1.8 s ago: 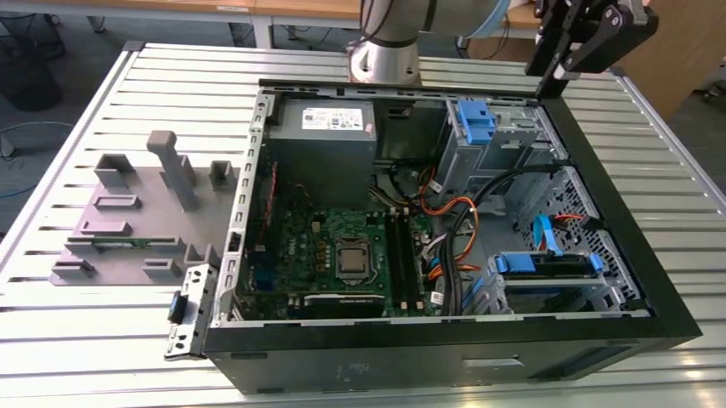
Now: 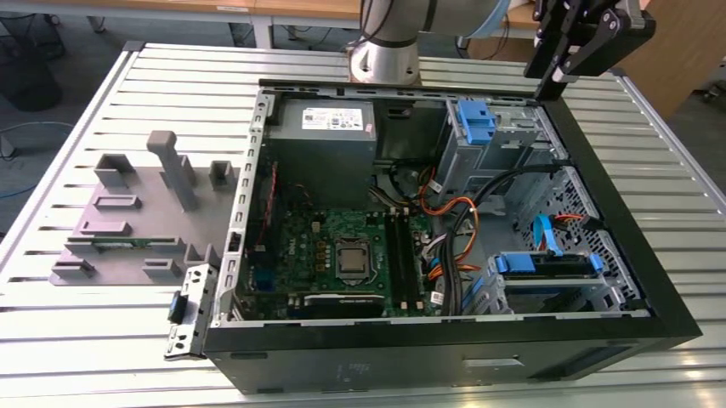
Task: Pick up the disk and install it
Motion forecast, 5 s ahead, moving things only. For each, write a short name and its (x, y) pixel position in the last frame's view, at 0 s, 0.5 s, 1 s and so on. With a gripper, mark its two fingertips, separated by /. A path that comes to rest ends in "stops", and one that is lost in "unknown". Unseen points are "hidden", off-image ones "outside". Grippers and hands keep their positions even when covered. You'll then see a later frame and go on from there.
gripper: (532, 80)/(542, 101) (532, 80)/(542, 101) (530, 84)/(540, 105) (528, 90)/(538, 111) (530, 100)/(539, 122) (532, 111)/(542, 134) (534, 123)/(543, 146) (533, 134)/(542, 158) (531, 142)/(540, 165) stops

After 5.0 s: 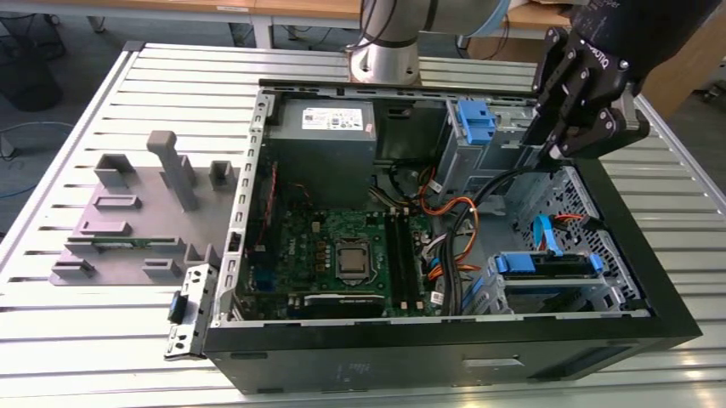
gripper: (529, 147)/(539, 171) (529, 149)/(539, 173) (530, 155)/(539, 180) (531, 163)/(540, 188) (531, 167)/(540, 192) (537, 168)/(546, 193) (548, 170)/(558, 194) (557, 171)/(567, 196) (561, 174)/(571, 198) (561, 178)/(571, 202) (559, 182)/(569, 207)

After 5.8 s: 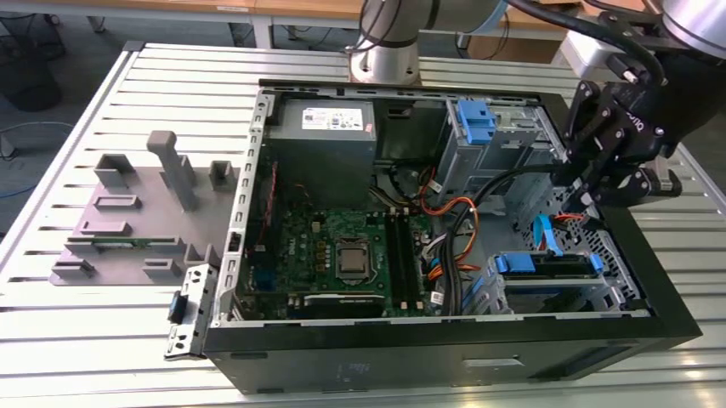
gripper: (559, 188)/(569, 212) (560, 191)/(570, 216) (566, 196)/(576, 222) (570, 203)/(581, 228) (573, 208)/(584, 234) (577, 211)/(588, 237) (581, 212)/(592, 238) (583, 214)/(595, 240) stops

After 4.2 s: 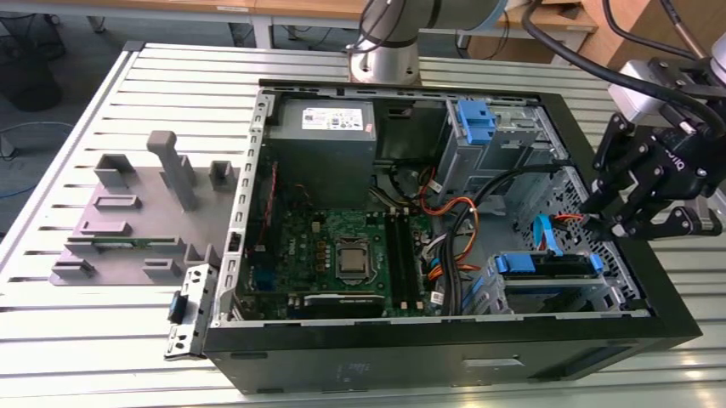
black power connector with orange wires: (588, 222) (588, 222) (588, 222) (588, 222) (587, 223) (585, 225) (583, 227) (581, 228) (580, 230) (578, 232) (577, 236)
gripper: (587, 215)/(598, 241) (586, 218)/(597, 243) (586, 219)/(597, 245) (585, 220)/(597, 245) (585, 220)/(597, 245) (588, 226)/(593, 239) (589, 230)/(592, 235) (588, 230)/(591, 235) (583, 231)/(585, 236) (581, 235)/(584, 241) (583, 242)/(586, 247)

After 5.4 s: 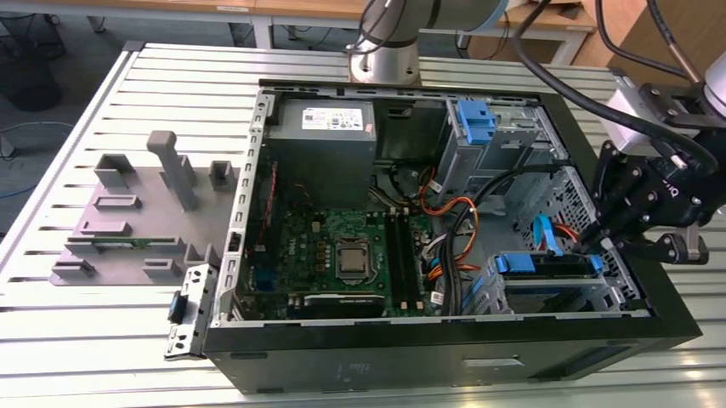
gripper: (585, 247)/(587, 252) (585, 251)/(587, 256) (584, 253)/(587, 259) (584, 254)/(586, 260) (583, 255)/(585, 261) (583, 255)/(585, 261) (583, 255)/(585, 262) stops

